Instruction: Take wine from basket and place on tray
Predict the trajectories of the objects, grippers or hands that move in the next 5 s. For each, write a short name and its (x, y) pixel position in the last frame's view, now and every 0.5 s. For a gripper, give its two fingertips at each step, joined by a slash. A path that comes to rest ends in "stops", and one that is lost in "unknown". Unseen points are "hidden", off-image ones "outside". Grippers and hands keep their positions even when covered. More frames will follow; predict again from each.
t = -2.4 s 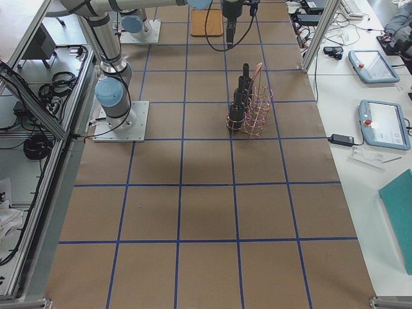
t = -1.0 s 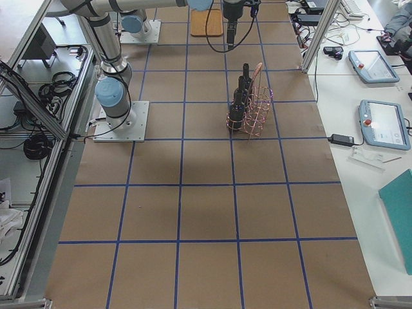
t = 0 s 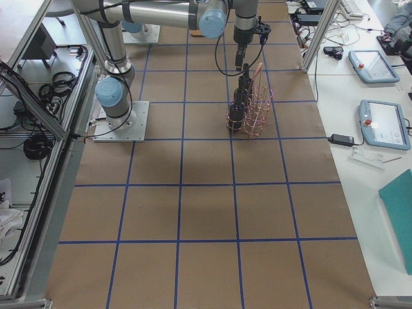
robot's right gripper: (242, 58)/(238, 70) (244, 70)/(241, 80) (244, 74)/(241, 83) (245, 75)/(242, 84) (245, 76)/(242, 85) (244, 77)/(241, 86) (244, 79)/(241, 87) stops

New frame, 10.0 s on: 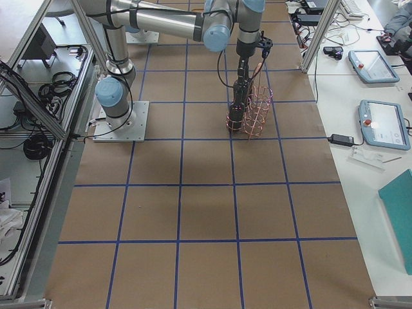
dark wine bottle: (240, 89) (231, 72) (223, 55) (218, 44) (222, 42) (225, 43) (225, 46) stops
robot's right gripper: (242, 75)/(241, 80) (232, 50)/(230, 55) (221, 32)/(220, 36) (218, 23)/(216, 27) (222, 22)/(220, 26) (223, 25)/(221, 28) (224, 30)/(223, 33) stops

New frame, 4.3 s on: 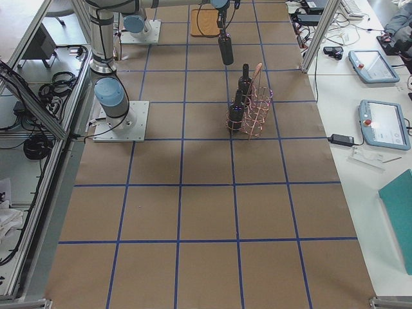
robot's left gripper: outside outside outside outside outside outside outside outside (227, 4)/(224, 13) (229, 23)/(225, 32) (230, 29)/(225, 38)
robot's right gripper: (223, 30)/(222, 34) (223, 32)/(222, 35) (221, 33)/(220, 36) (221, 34)/(220, 38) (222, 34)/(221, 38) (233, 24)/(232, 35) (240, 28)/(242, 40) (240, 32)/(241, 44) stops

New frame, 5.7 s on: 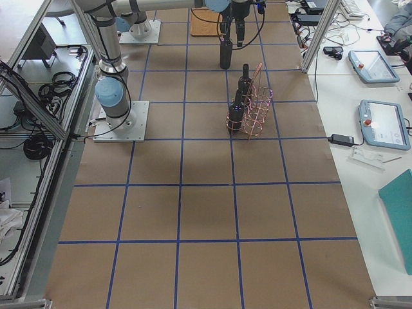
dark wine bottle: (226, 50) (226, 46) (227, 37) (226, 24) (225, 11) (218, 8) (210, 7) stops
robot's left gripper: (230, 32)/(226, 38) (229, 34)/(227, 37) (229, 21)/(228, 24) outside outside outside outside outside outside outside outside

